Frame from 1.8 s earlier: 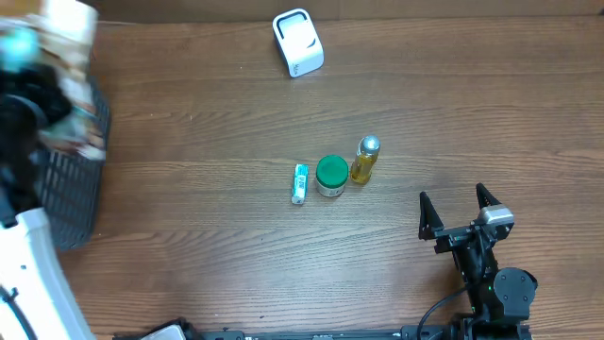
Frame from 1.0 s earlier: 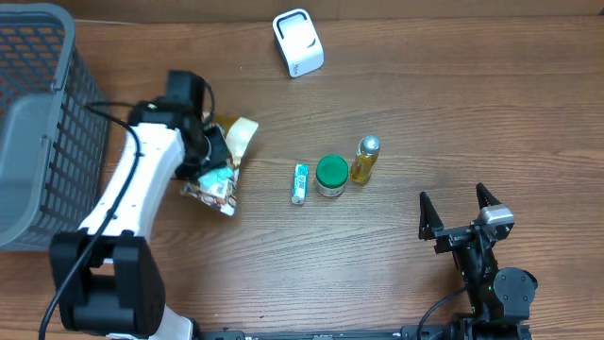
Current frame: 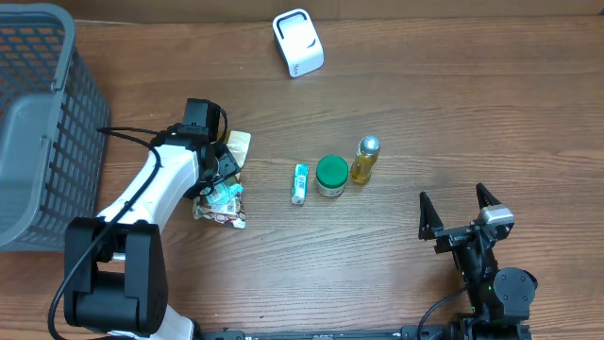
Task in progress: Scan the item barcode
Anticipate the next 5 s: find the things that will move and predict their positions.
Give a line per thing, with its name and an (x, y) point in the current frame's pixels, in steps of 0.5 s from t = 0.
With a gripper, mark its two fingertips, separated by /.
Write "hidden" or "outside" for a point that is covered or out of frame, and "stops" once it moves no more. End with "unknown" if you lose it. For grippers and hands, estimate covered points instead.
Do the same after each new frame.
beige and brown snack pouch: (221, 178) (221, 178) (221, 177) (222, 176) (220, 176) (218, 176) (216, 176) (215, 176) (215, 176) (210, 173) (207, 171)
teal wipes packet: (222, 183) (221, 181) (224, 179) (227, 177) (237, 180) (248, 183) (260, 187) (264, 187) stops
robot's left gripper: (201, 185)/(227, 169) (201, 176)/(228, 164) (203, 174)/(227, 163) (213, 170)/(227, 164) (231, 172)/(244, 166) (251, 167)/(251, 167) (261, 179)/(261, 179) (272, 183)/(275, 182) (261, 161)/(263, 160) (255, 169)/(259, 168) (253, 157)/(258, 156)

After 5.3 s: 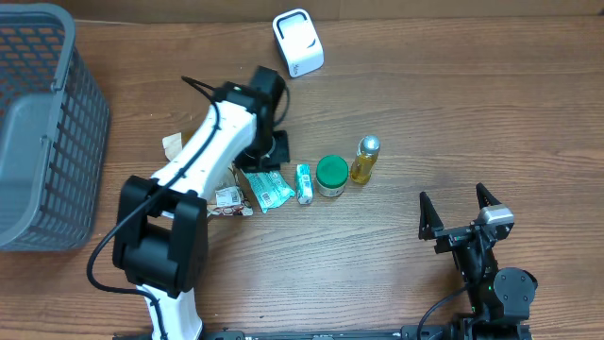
beige and brown snack pouch: (207, 171) (207, 171) (207, 171) (207, 171) (207, 171) (207, 171) (209, 171) (215, 169) (226, 164) (229, 163) (231, 161)
robot's left gripper: (272, 171)/(276, 171) (277, 187)/(281, 187) (274, 201)/(278, 200) (270, 161)/(276, 160) (264, 173)/(272, 172) (242, 147)/(256, 143) (170, 173)/(200, 162) (172, 196)/(188, 189) (196, 175)/(211, 168) (191, 157)/(208, 149) (131, 129)/(174, 108)

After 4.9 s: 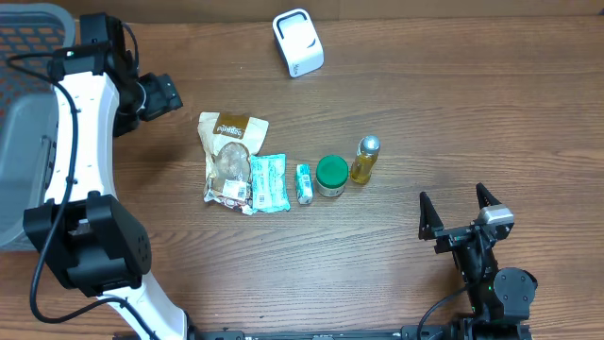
robot's left gripper: (135, 128)/(177, 107) (124, 120)/(170, 105) stops
robot's right gripper: (421, 193)/(470, 183) (421, 193)/(470, 183) (421, 193)/(470, 183) (422, 192)/(471, 183) (419, 193)/(466, 183) (419, 197)/(464, 189) (451, 160)/(507, 158) (437, 134)/(485, 138) (409, 116)/(458, 124) (363, 121)/(411, 129) (350, 138)/(396, 145)

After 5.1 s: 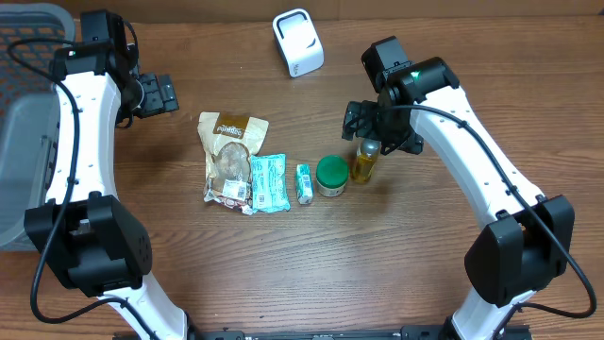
yellow bottle with silver cap: (365, 160) (365, 160) (365, 160) (367, 158) (370, 155) (372, 148) (371, 144) stops
robot's right gripper: (350, 137)/(395, 146) (353, 147)/(395, 156) (348, 153)/(388, 159) (359, 154)/(384, 158) (369, 144)/(391, 145) (359, 146)/(396, 151) (355, 134)/(396, 153) (362, 118)/(389, 151) (365, 123)/(383, 153) (370, 130)/(382, 149) (376, 129)/(388, 144)

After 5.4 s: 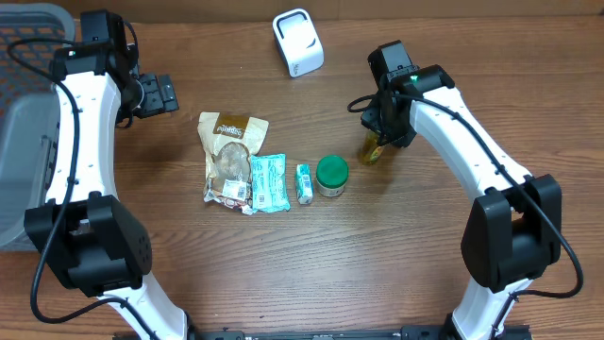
robot's right gripper: (374, 126)/(389, 136) (372, 128)/(389, 127) (363, 132)/(399, 127) (365, 123)/(410, 122) (365, 133)/(406, 134) (366, 135)/(398, 136) (371, 136)/(394, 137) (370, 136)/(395, 137) (369, 133)/(394, 135) (370, 134)/(392, 135) (378, 137)/(392, 139)

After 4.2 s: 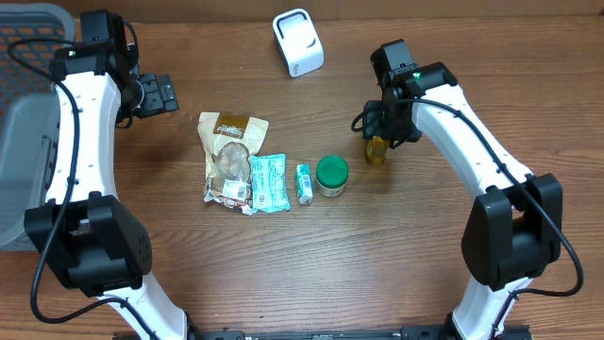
yellow bottle with silver cap: (379, 142) (381, 144) (386, 133) (366, 139) (348, 155) (344, 159) (341, 138) (332, 85) (323, 33) hidden (300, 15)
robot's right gripper: (369, 133)/(394, 134) (374, 136)/(389, 136) (386, 124)/(398, 127) (373, 126)/(379, 129) (351, 143)/(357, 145) (351, 146)/(357, 149) (351, 136)/(357, 137) (357, 78)/(366, 77) (336, 23)/(349, 19) (293, 53)/(304, 44) (294, 32)/(303, 23)

